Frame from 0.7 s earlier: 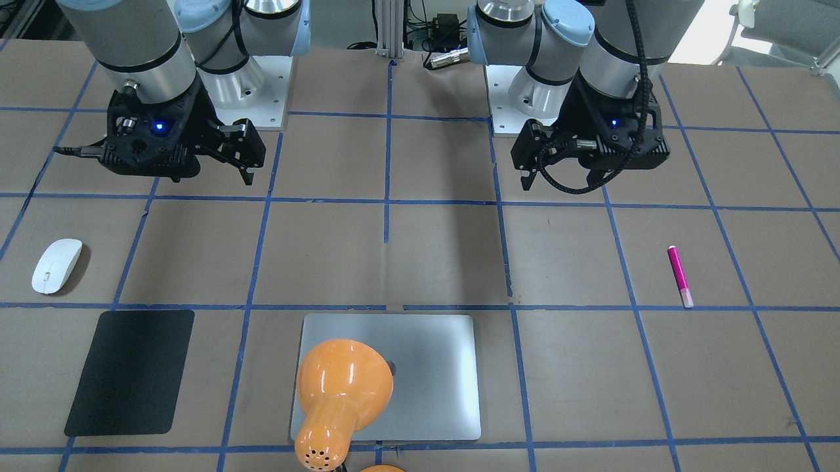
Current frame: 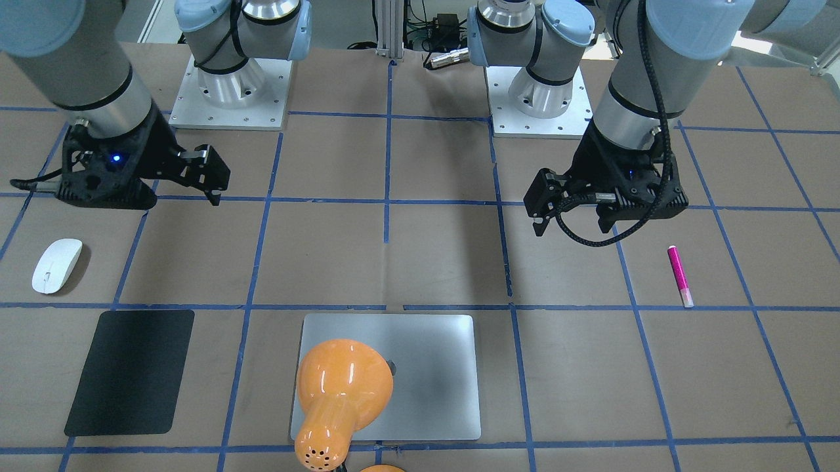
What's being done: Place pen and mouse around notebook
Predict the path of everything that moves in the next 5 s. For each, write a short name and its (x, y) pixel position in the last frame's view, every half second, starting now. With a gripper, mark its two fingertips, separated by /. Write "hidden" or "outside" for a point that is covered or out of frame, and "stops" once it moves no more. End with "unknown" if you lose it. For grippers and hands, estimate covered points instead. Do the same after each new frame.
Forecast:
white computer mouse: (56, 266) (56, 266) (56, 266) (56, 266) (56, 266) (61, 269) (68, 274) (75, 279) (103, 312) (130, 345) (132, 348)
pink pen: (680, 275) (680, 275) (680, 275) (680, 275) (680, 275) (669, 274) (653, 272) (637, 270) (547, 268) (454, 265) (425, 257)
robot's left gripper: (598, 228)/(538, 231) (630, 242)/(572, 242) (727, 250)/(676, 244) (711, 265)/(667, 258) (689, 274)/(653, 267) (685, 277)/(660, 273) (676, 274)/(668, 274) (644, 269)/(637, 272) (538, 275)/(533, 281) (448, 260)/(445, 267) (402, 235)/(400, 242)
robot's right gripper: (214, 200)/(149, 197) (110, 229)/(51, 234) (64, 262)/(9, 269) (65, 266)/(14, 272) (75, 266)/(26, 273) (79, 269)/(31, 275) (70, 272)/(39, 276) (81, 283)/(46, 286) (135, 345)/(102, 345) (145, 359)/(113, 359) (151, 362)/(111, 363)

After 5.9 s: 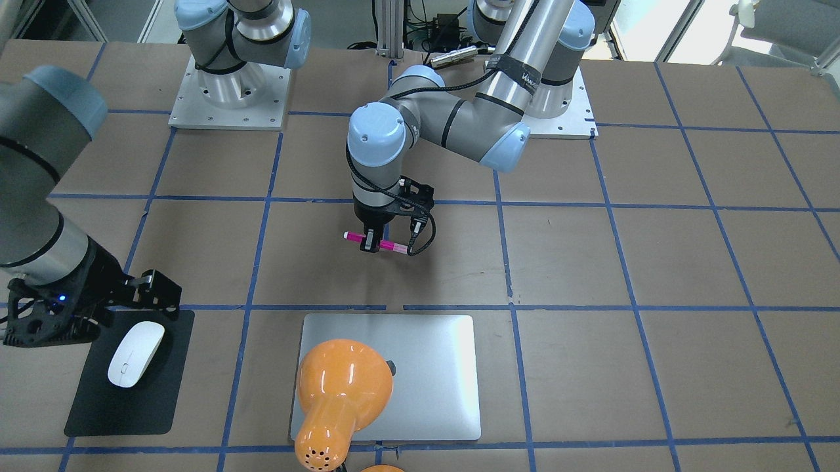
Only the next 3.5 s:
robot's left gripper: (377, 240)/(375, 247) (389, 225)/(375, 256) (448, 186)/(403, 211) (527, 155)/(470, 161) (597, 144)/(535, 141) (611, 149)/(548, 150) stops
robot's right gripper: (175, 318)/(116, 324) (218, 264)/(157, 270) (248, 222)/(184, 228) (244, 146)/(178, 147) (236, 152)/(168, 152) stops

